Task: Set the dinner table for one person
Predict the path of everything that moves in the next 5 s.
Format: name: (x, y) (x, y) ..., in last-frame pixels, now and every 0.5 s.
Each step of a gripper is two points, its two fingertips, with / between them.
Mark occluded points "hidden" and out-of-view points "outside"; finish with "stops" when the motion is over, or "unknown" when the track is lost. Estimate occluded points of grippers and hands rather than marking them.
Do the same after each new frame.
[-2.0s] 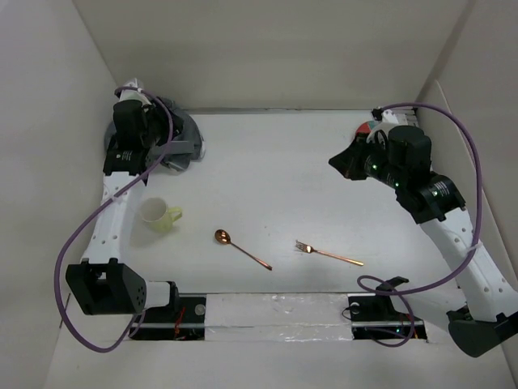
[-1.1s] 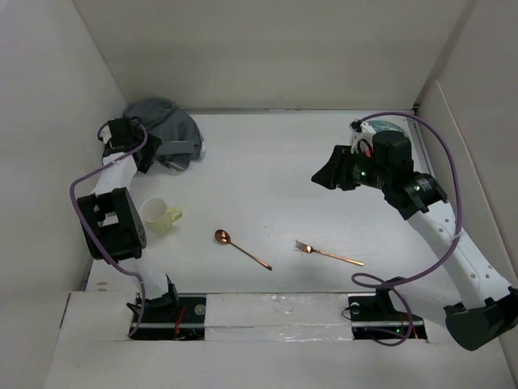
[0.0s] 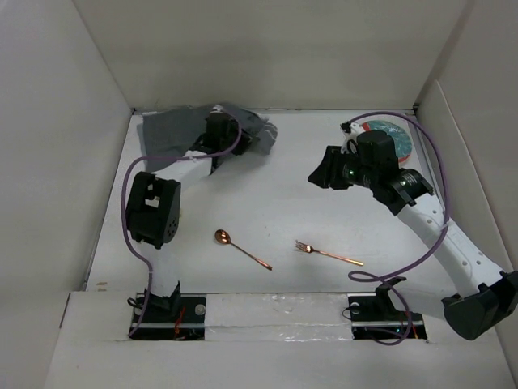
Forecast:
grey striped cloth placemat: (202, 135) (246, 149) (253, 152) (253, 152) (253, 152) (253, 153) (253, 154) (253, 155) (254, 153) (260, 150) (293, 138)
robot's left gripper: (255, 140)/(257, 138) (280, 170)/(291, 164) (207, 161)/(221, 148) (210, 172)/(223, 163) (215, 172)/(224, 165) (217, 171)/(219, 170) (210, 177)/(212, 176) (214, 181)/(216, 180) (214, 179)/(215, 177) (210, 162)/(212, 160) (173, 79)/(176, 78)
robot's right gripper: (308, 178)/(317, 178) (328, 171)/(342, 176) (332, 179)/(344, 189) (330, 174)/(340, 183) (328, 174)/(338, 182) (332, 166)/(340, 174) (331, 163)/(339, 172) (334, 171)/(336, 173) (335, 169)/(335, 169) (344, 161)/(344, 161) (393, 88)/(393, 88)

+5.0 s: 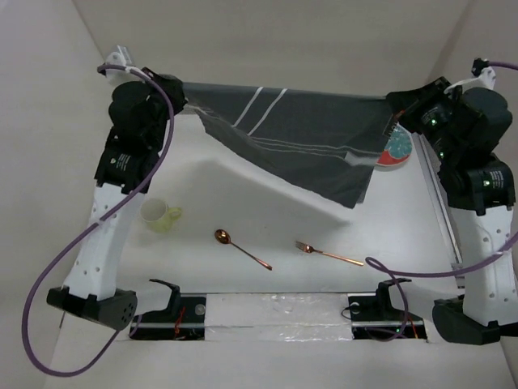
grey striped cloth placemat: (295, 136) (269, 142) (267, 99) (262, 141) (262, 158) (266, 167) (271, 175) stops
red and teal plate: (383, 143) (383, 143) (383, 143) (383, 143) (383, 143) (383, 143) (383, 143) (383, 143) (383, 143) (385, 137) (368, 120)
robot's left gripper: (176, 82)/(178, 80) (180, 88)/(182, 86) (168, 67)/(170, 65) (200, 179)/(201, 178) (199, 187)/(200, 185) (201, 199)/(203, 197) (193, 199)/(200, 193) (202, 142)/(204, 141) (234, 138)/(244, 136) (232, 131)/(242, 130) (223, 125)/(233, 123)
robot's right gripper: (391, 92)/(391, 92) (356, 75)/(356, 75) (356, 56)/(356, 56) (337, 164)/(337, 164) (339, 197)/(339, 197) (345, 207)/(345, 207) (348, 213)/(354, 218) (372, 170)/(372, 170) (387, 159)/(388, 174) (388, 159)/(387, 160) (392, 153)/(392, 153)

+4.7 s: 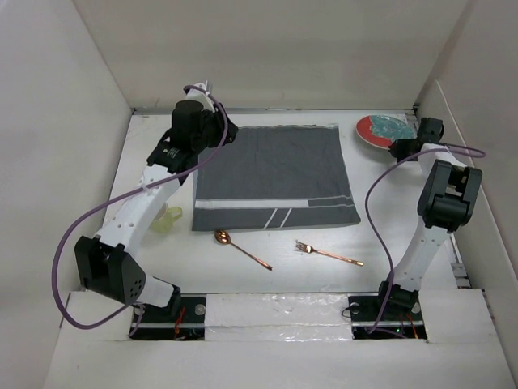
red and teal plate: (386, 132) (354, 109) (282, 143) (264, 167) (264, 175) (265, 182) stops
yellow-green mug: (159, 215) (159, 215) (159, 215) (159, 215) (159, 215) (159, 215) (159, 215) (159, 215) (159, 215) (160, 206) (215, 138)
robot's left gripper: (227, 129)/(237, 127) (219, 127)/(230, 126) (197, 128)/(212, 126) (184, 138)/(199, 135) (180, 136)/(196, 133) (170, 115)/(173, 114) (163, 140)/(174, 136) (171, 148)/(182, 144) (174, 160)/(185, 156) (167, 161)/(178, 156) (177, 141)/(187, 137)
robot's right gripper: (391, 150)/(391, 150) (378, 133)/(378, 133) (293, 155)/(293, 155) (287, 174)/(287, 174) (285, 187)/(292, 194) (281, 164)/(281, 164) (195, 215)/(202, 206) (174, 222)/(185, 208) (169, 225)/(176, 213) (170, 221)/(171, 219) (236, 127)/(238, 127)

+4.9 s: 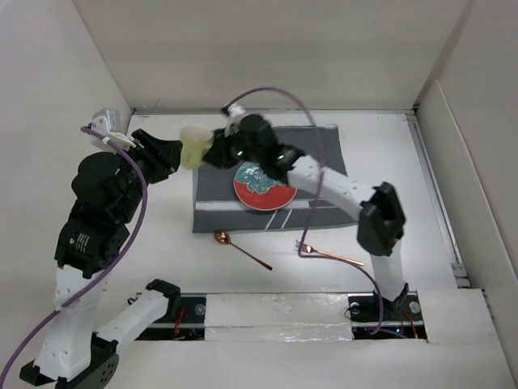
yellow-green mug: (196, 147) (326, 88) (322, 119) (321, 125) (321, 130) stops
copper spoon: (241, 249) (241, 249) (241, 249) (241, 249) (241, 249) (241, 249) (241, 249) (239, 252) (242, 243) (289, 193) (309, 172)
robot's left gripper: (170, 145)/(182, 140) (194, 131)/(205, 128) (202, 134)/(213, 131) (206, 136)/(217, 133) (208, 139)/(215, 137) (196, 128)/(200, 127) (188, 132)/(201, 130) (185, 133)/(199, 130) (186, 133)/(200, 130) (194, 135)/(207, 133) (197, 140)/(210, 138)
robot's right gripper: (204, 157)/(207, 156) (322, 100)/(325, 100) (323, 127)/(326, 128) (323, 134)/(326, 134) (322, 129)/(337, 132) (280, 170)/(280, 170) (245, 250)/(255, 241) (236, 254)/(244, 246) (240, 250)/(240, 250) (293, 167)/(293, 167) (308, 170)/(308, 170)

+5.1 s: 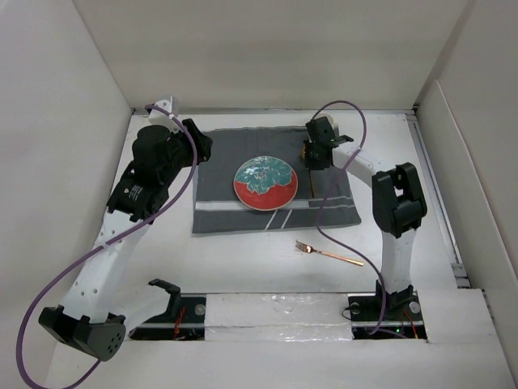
copper fork: (328, 254) (328, 254) (328, 254) (328, 254) (328, 254) (317, 261) (298, 269) (274, 262) (240, 225) (221, 188) (220, 183)
robot's right gripper: (310, 168)/(310, 168) (307, 173)/(317, 173) (322, 201)/(322, 201) (319, 252)/(330, 251) (322, 252)/(333, 250) (316, 255)/(317, 255) (288, 259)/(293, 258) (277, 262)/(277, 262) (232, 210)/(232, 210) (220, 177)/(220, 177) (219, 173)/(219, 173)

